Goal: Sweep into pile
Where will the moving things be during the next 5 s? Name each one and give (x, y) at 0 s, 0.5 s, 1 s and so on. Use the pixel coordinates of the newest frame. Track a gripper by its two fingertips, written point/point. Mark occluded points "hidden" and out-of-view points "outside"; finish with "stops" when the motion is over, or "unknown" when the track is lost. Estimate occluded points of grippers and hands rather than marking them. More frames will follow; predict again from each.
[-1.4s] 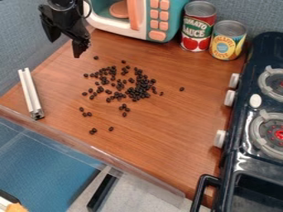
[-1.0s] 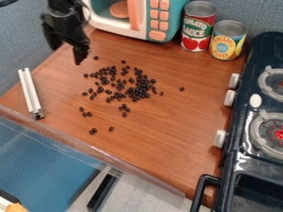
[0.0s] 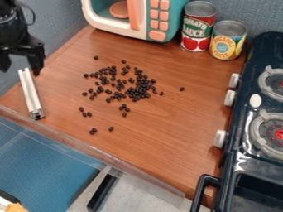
silver aluminum bar: (31, 93) (30, 94) (29, 94) (33, 96) (40, 98) (64, 97) (85, 97) (102, 96) (121, 93) (139, 88) (117, 75)
black beans: (123, 87) (123, 87) (123, 87) (123, 87) (123, 87) (124, 87) (125, 87) (127, 87) (134, 86) (142, 85) (144, 85)
black robot gripper: (4, 72)/(36, 76) (9, 81)/(36, 83) (15, 91)/(36, 90) (21, 95)/(40, 94) (29, 97)/(46, 96) (55, 96)/(71, 95) (77, 96)/(93, 94) (95, 96)/(111, 93) (113, 92)/(129, 90) (131, 88)/(147, 86) (107, 75)/(123, 73)

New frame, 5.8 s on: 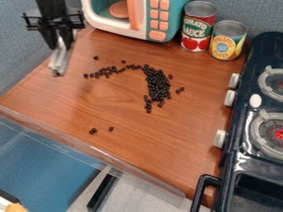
silver aluminum bar: (64, 50) (55, 52) (63, 64) (74, 68) (91, 72) (108, 75) (127, 77) (119, 74) (110, 71) (86, 81) (65, 97)
black beans: (144, 85) (144, 85) (144, 85) (144, 85) (145, 85) (148, 85) (151, 86) (155, 87) (159, 87) stops
black robot gripper: (53, 49)/(69, 50) (43, 49)/(57, 51) (52, 59)/(65, 63) (65, 64)/(77, 68) (81, 68)/(94, 72) (99, 71)/(112, 75) (118, 73)/(132, 78) (111, 69)/(124, 74) (103, 64)/(116, 69) (78, 76)/(91, 80) (56, 94)/(72, 95)

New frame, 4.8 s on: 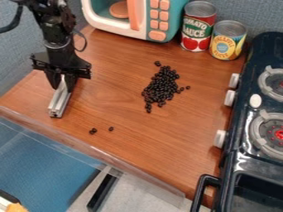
silver aluminum bar: (65, 92) (67, 102) (75, 108) (82, 112) (95, 103) (110, 89) (109, 78) (90, 62) (85, 87) (84, 117) (95, 114)
black robot gripper: (56, 89)/(70, 92) (59, 101)/(75, 100) (67, 107)/(83, 105) (75, 112)/(91, 109) (88, 104)/(103, 100) (102, 90)/(117, 86) (102, 80)/(116, 75) (83, 66)/(99, 59) (76, 91)/(93, 84) (75, 120)/(91, 114) (86, 116)/(102, 110)

